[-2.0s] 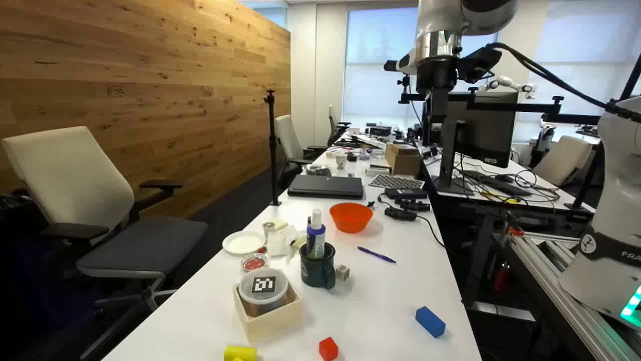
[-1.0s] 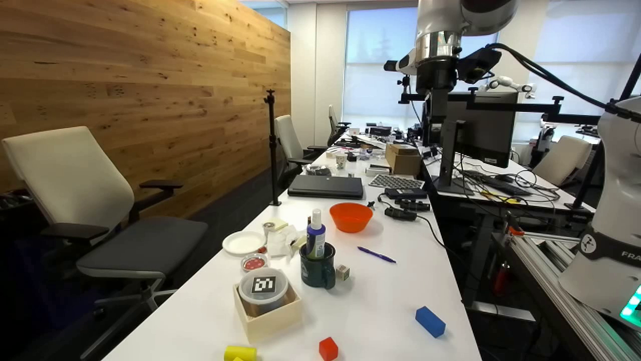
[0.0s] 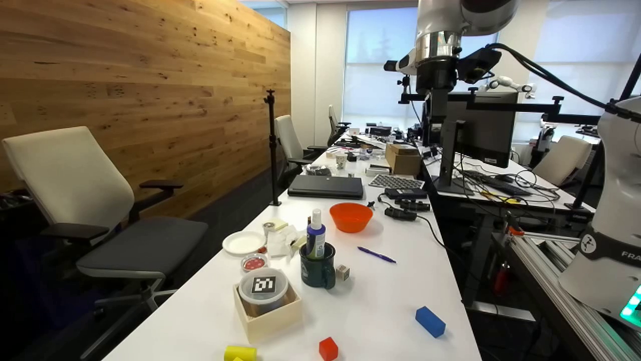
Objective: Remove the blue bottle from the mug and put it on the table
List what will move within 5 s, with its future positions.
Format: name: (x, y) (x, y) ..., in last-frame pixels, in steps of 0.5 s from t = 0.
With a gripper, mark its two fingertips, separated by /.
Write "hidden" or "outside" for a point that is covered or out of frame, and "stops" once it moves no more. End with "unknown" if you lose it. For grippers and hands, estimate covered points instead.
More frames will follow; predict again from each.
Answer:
gripper: (427, 146)/(433, 145) (423, 145)/(429, 144) (386, 137)/(392, 136) (365, 143)/(372, 146) (356, 152)/(361, 159) (352, 151)/(354, 158) (352, 158)/(344, 169) (358, 171)/(346, 187) (362, 190)/(349, 208) (344, 200)/(327, 216) (327, 196)/(308, 210)

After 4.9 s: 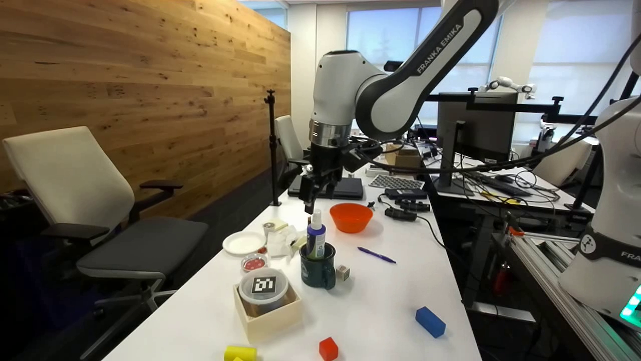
gripper: (328, 198)/(309, 212) (330, 193)/(311, 205) (324, 199)/(305, 212) (313, 195)/(293, 207) (309, 200)/(288, 214) (309, 203)/(290, 221) (309, 205)/(294, 226) (314, 206)/(301, 228) (316, 209)/(304, 231) (323, 214)/(312, 238) (326, 217)/(316, 241)

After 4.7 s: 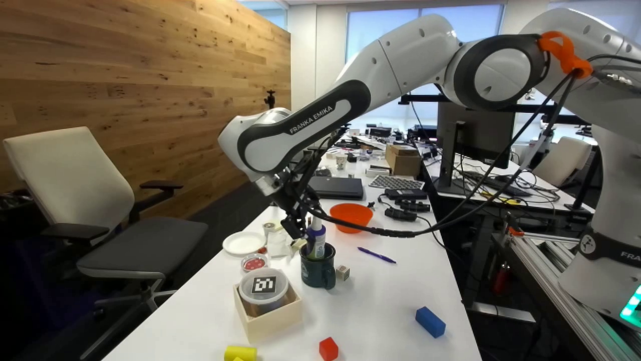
blue spray bottle with green label: (317, 249) (316, 249) (316, 249) (314, 245) (305, 226) (297, 208) (308, 207) (313, 215) (320, 243) (340, 255) (351, 264)
gripper: (324, 216)/(314, 240) (327, 218)/(317, 242) (329, 228)/(321, 249) (327, 234)/(322, 247) (317, 220)/(311, 232) (311, 203)/(303, 213) (324, 196)/(316, 206) (328, 206)/(321, 216) (332, 235)/(326, 246) (354, 244)/(349, 256) (369, 252)/(364, 264)

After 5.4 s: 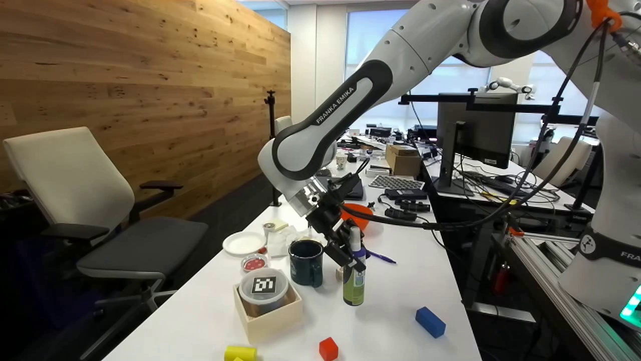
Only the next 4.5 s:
gripper: (369, 258)/(364, 269) (364, 264)/(360, 275) (365, 264)/(361, 275) (365, 269)/(361, 281) (370, 270)/(367, 282) (368, 260)/(362, 283) (334, 239)/(323, 259) (308, 222)/(292, 237) (312, 196)/(298, 208) (328, 170)/(317, 178)

